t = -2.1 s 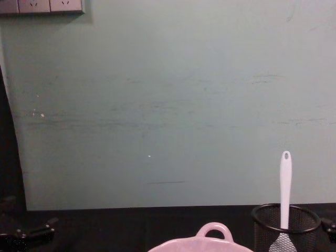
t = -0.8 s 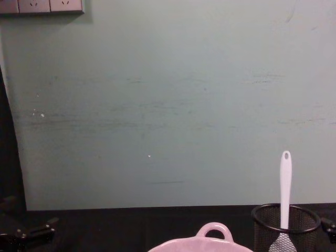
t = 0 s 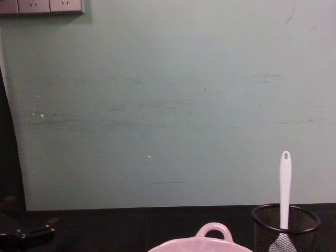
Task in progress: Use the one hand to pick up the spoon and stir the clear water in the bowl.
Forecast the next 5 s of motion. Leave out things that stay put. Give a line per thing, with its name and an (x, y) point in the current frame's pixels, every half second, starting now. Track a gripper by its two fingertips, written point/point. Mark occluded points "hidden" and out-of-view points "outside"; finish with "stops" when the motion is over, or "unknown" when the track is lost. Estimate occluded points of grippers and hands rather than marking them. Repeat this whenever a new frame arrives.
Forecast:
white silicone spatula: (285, 215) (285, 215) (285, 215) (285, 215) (285, 215) (284, 215) (284, 214) (285, 207) (282, 173) (280, 131) (279, 118)
robot's right gripper: outside (316, 175)/outside (292, 157)/(313, 179) (276, 152)/(290, 177) (271, 155)/(285, 178) (273, 152)/(283, 172) (275, 154)/(280, 164) (282, 160)/(285, 163) (278, 124)/(281, 125) (273, 69)/(277, 69) (276, 61)/(279, 61)

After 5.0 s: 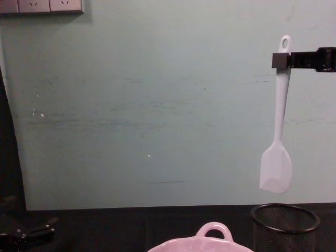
white silicone spatula: (279, 118) (276, 119) (210, 149) (211, 165) (211, 182) (212, 199) (183, 217) (180, 211) (207, 202) (192, 213) (173, 211)
robot's right gripper: (276, 61)/(279, 61) (273, 61)/(276, 61) (209, 83)/(212, 82) (171, 147)/(175, 145) (167, 159)/(171, 157) (200, 148)/(203, 146) (172, 164)/(176, 162) (163, 156)/(167, 154) (200, 150)/(203, 148) (174, 160)/(177, 158) (158, 158)/(162, 156)

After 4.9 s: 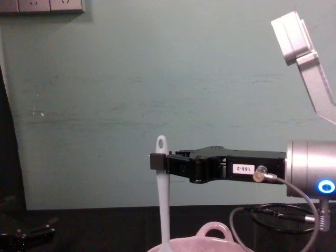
white silicone spatula: (165, 215) (205, 198) (188, 213) (176, 217) (193, 206) (210, 204) (183, 211) (187, 208) (209, 204) (189, 214) (176, 211)
robot's right gripper: (153, 160)/(157, 158) (194, 147)/(198, 146) (198, 160)/(201, 158) (153, 162)/(157, 160) (186, 152)/(190, 150) (212, 152)/(215, 150) (169, 158)/(173, 156) (170, 157)/(174, 156) (212, 148)/(216, 146) (174, 158)/(178, 156) (159, 159)/(163, 157)

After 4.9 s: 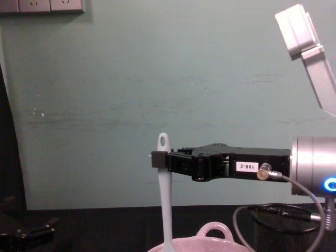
white silicone spatula: (167, 214) (213, 196) (208, 206) (165, 214) (197, 205) (207, 206) (184, 201) (207, 150) (255, 116) (275, 143) (282, 185)
robot's right gripper: (154, 158)/(158, 156) (202, 143)/(206, 142) (198, 151)/(201, 149) (152, 157)/(156, 155) (177, 153)/(181, 151) (204, 153)/(208, 151) (163, 157)/(166, 155) (198, 92)/(201, 91) (261, 46)/(264, 45) (269, 89)/(273, 88) (279, 136)/(283, 136)

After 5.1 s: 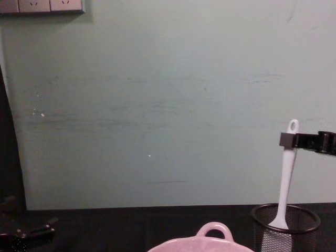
white silicone spatula: (284, 193) (290, 204) (293, 215) (304, 216) stops
robot's right gripper: (282, 139)/(286, 140) (297, 150)/(300, 152) (299, 161)/(305, 164) (301, 167)/(318, 176) (304, 169)/(327, 184) outside outside (321, 201)/outside (319, 218)/outside (329, 205)/outside (323, 211)/outside

